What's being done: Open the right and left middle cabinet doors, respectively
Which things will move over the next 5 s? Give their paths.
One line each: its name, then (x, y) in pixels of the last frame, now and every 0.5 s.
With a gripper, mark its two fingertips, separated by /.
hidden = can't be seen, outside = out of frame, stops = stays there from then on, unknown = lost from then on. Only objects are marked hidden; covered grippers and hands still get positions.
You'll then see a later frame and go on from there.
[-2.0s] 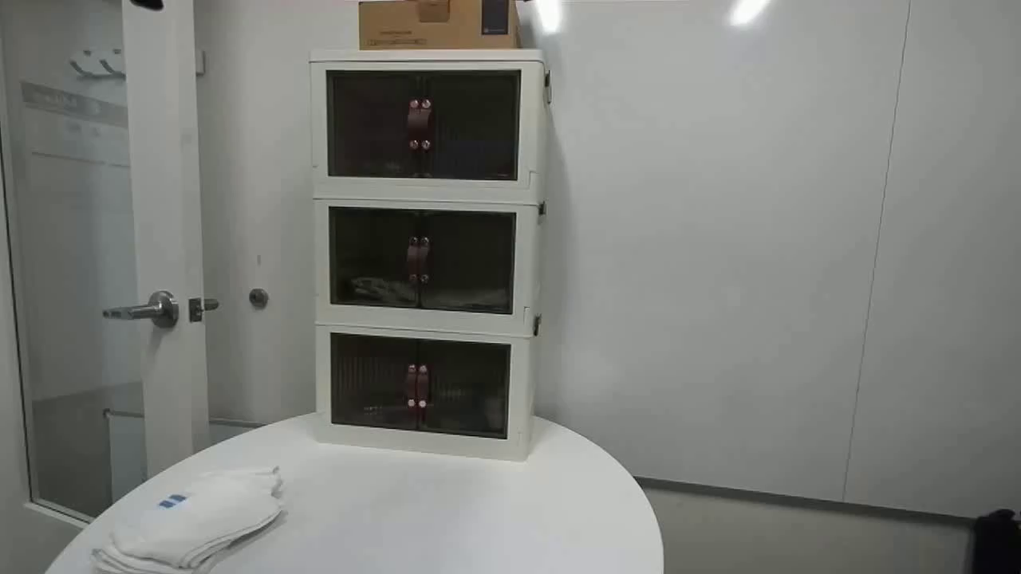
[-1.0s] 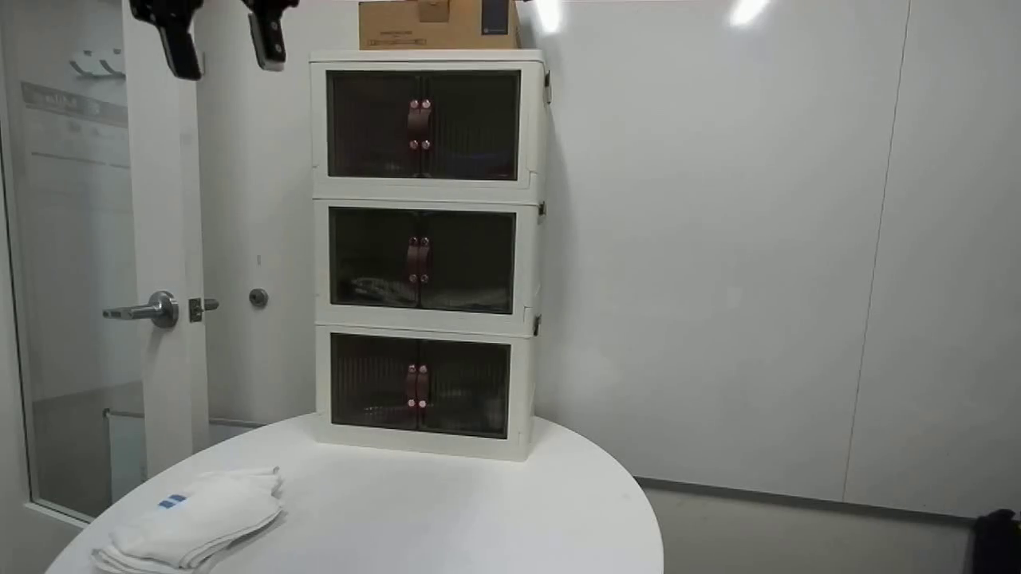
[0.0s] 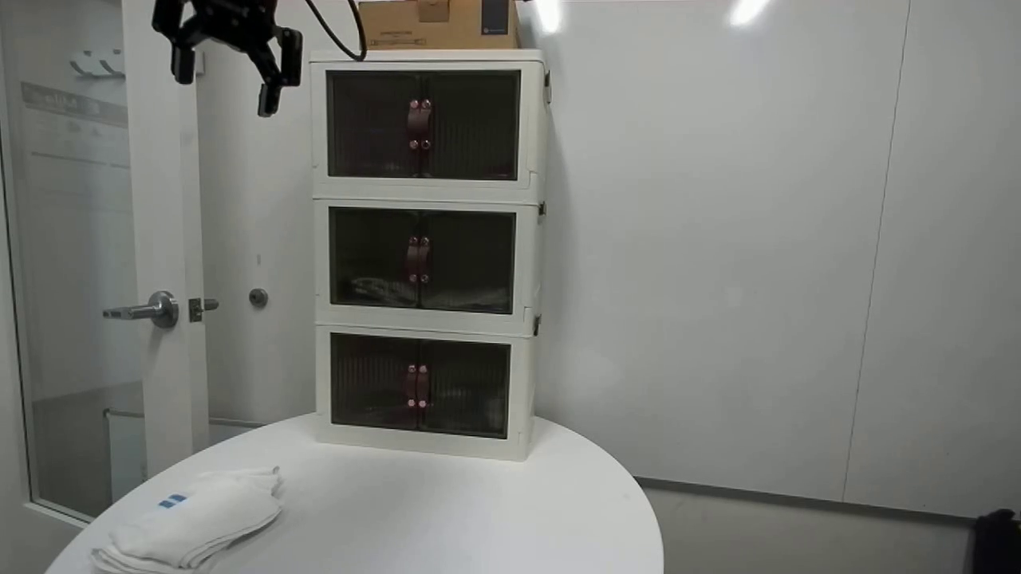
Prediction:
gripper: (265, 118)/(191, 89) (273, 125)/(200, 96) (276, 124)/(204, 96) (286, 134)/(225, 100) (335, 183)/(278, 157) (390, 209)/(338, 190) (411, 230)/(363, 213) (420, 231)/(375, 214) (427, 244)/(384, 226) (423, 252)/(382, 233) (425, 256)/(385, 237)

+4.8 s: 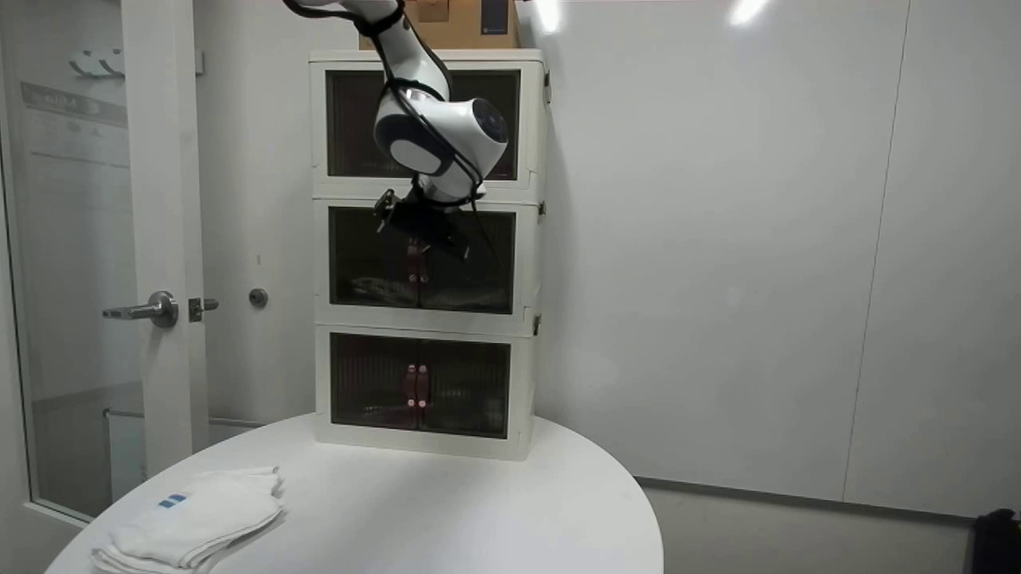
gripper: (421, 253)/(381, 235) (438, 258)/(398, 240) (421, 262)/(388, 247) (418, 263)/(405, 257) (415, 263)/(413, 262) (414, 265)/(411, 264) (421, 258)/(398, 247) (424, 221)/(379, 200) (443, 163)/(396, 148) (430, 179)/(383, 168) (396, 153)/(358, 142)

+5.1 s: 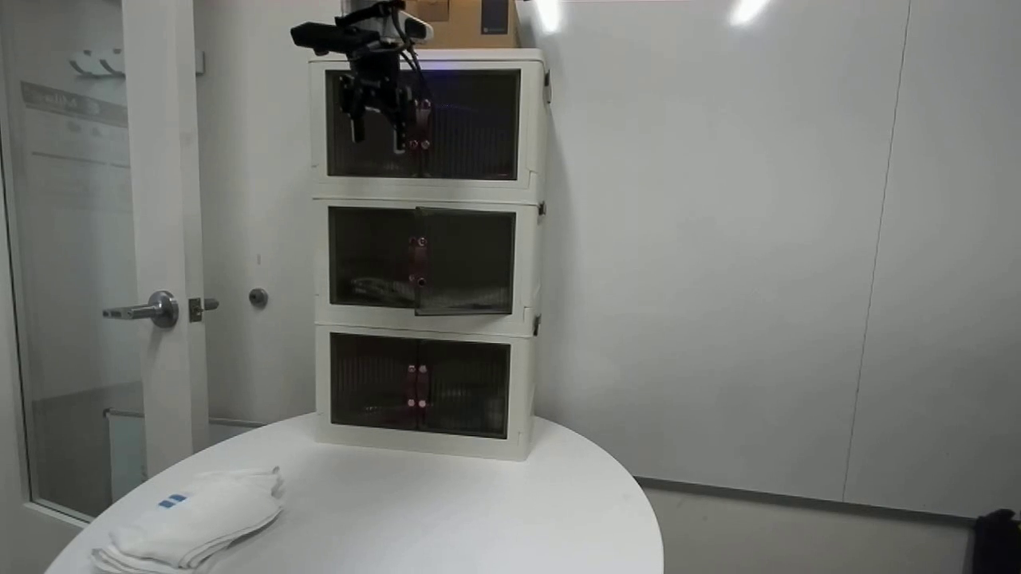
tinted cabinet door with brown handle: (464, 263) (464, 263) (464, 263) (467, 263) (469, 263) (476, 264) (492, 266) (506, 267) (512, 268) stops
gripper: (400, 155)/(363, 146) (425, 189)/(393, 190) (439, 204)/(410, 208) (454, 215)/(427, 220) (473, 215)/(446, 222) (497, 220)/(468, 229) (524, 213)/(486, 226) (552, 200)/(507, 216) (567, 205)/(519, 221) (560, 208)/(512, 219) (543, 159)/(496, 169)

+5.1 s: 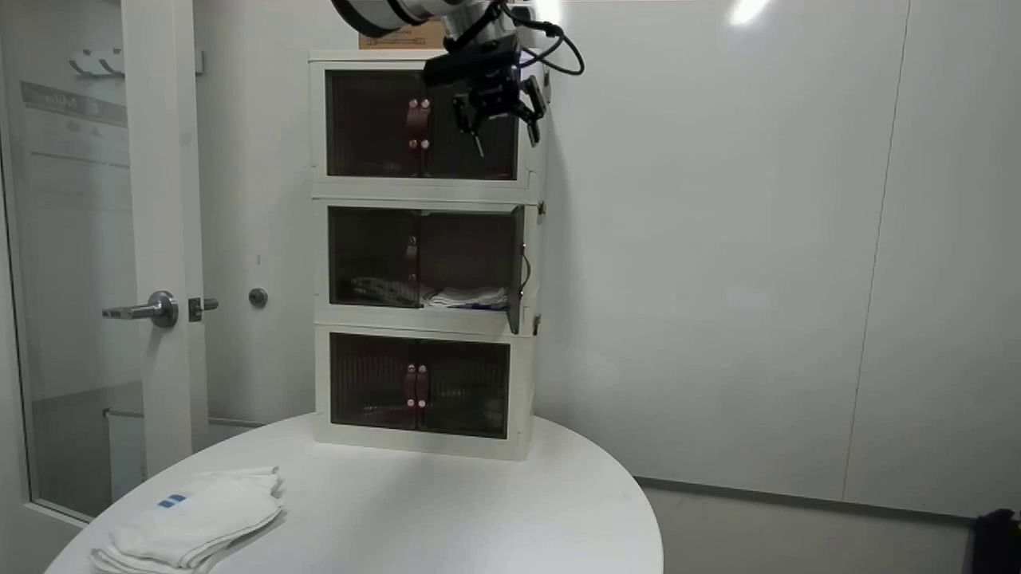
gripper: (535, 147)/(489, 157) (483, 151)/(438, 158) (465, 162)/(423, 183) (415, 187)/(373, 208) (384, 207)/(345, 224) (384, 221)/(356, 240) (394, 227)/(377, 248) (395, 227)/(379, 249) (395, 225)/(383, 249) (381, 224)/(378, 251) (386, 229)/(385, 253)

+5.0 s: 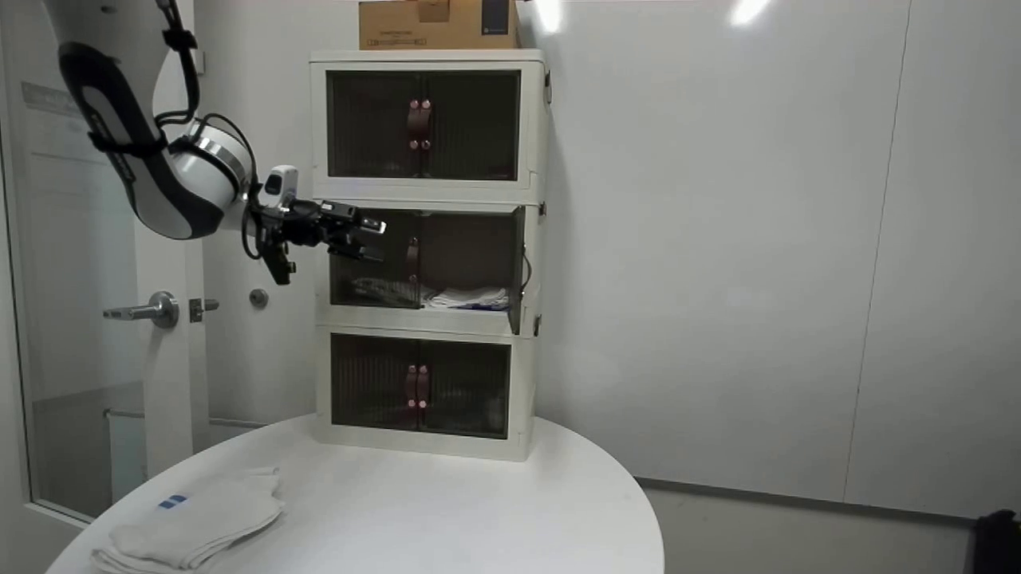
gripper: (386, 229)/(385, 253) (395, 237)/(395, 258) (402, 239)/(400, 257) (410, 244)/(408, 260) (412, 245)/(410, 260) (422, 247)/(421, 262) (424, 247)/(423, 263) (426, 252)/(422, 264) (426, 260)/(422, 265) (434, 256)/(424, 266) (429, 263)/(422, 267)

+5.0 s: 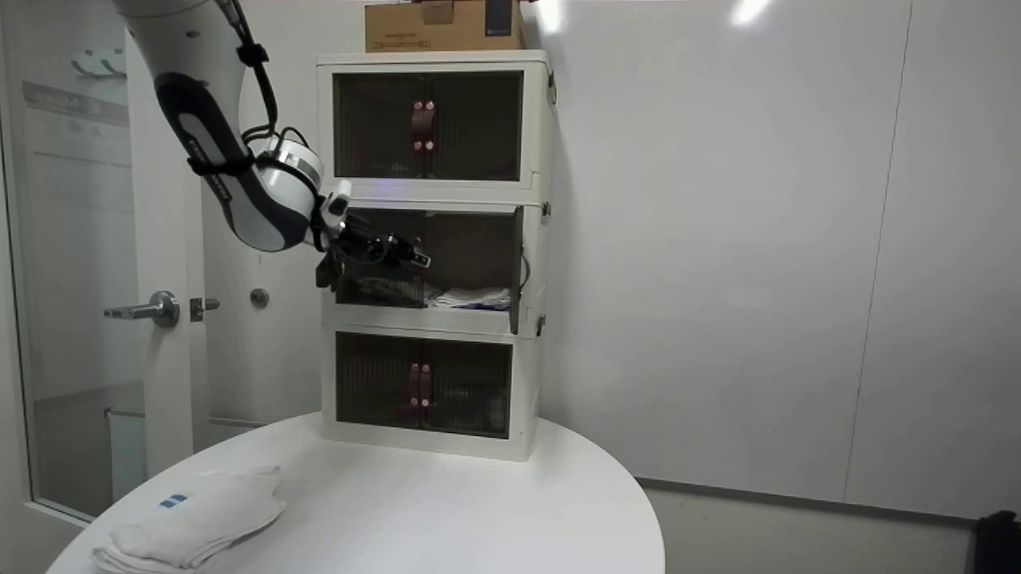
gripper: (429, 263)/(422, 267) (421, 265)/(420, 266) (411, 268)/(409, 270) (394, 285)/(392, 287) (410, 263)/(403, 275) (406, 243)/(395, 260) (409, 244)/(398, 260) (420, 254)/(409, 270) (425, 251)/(414, 265) stops

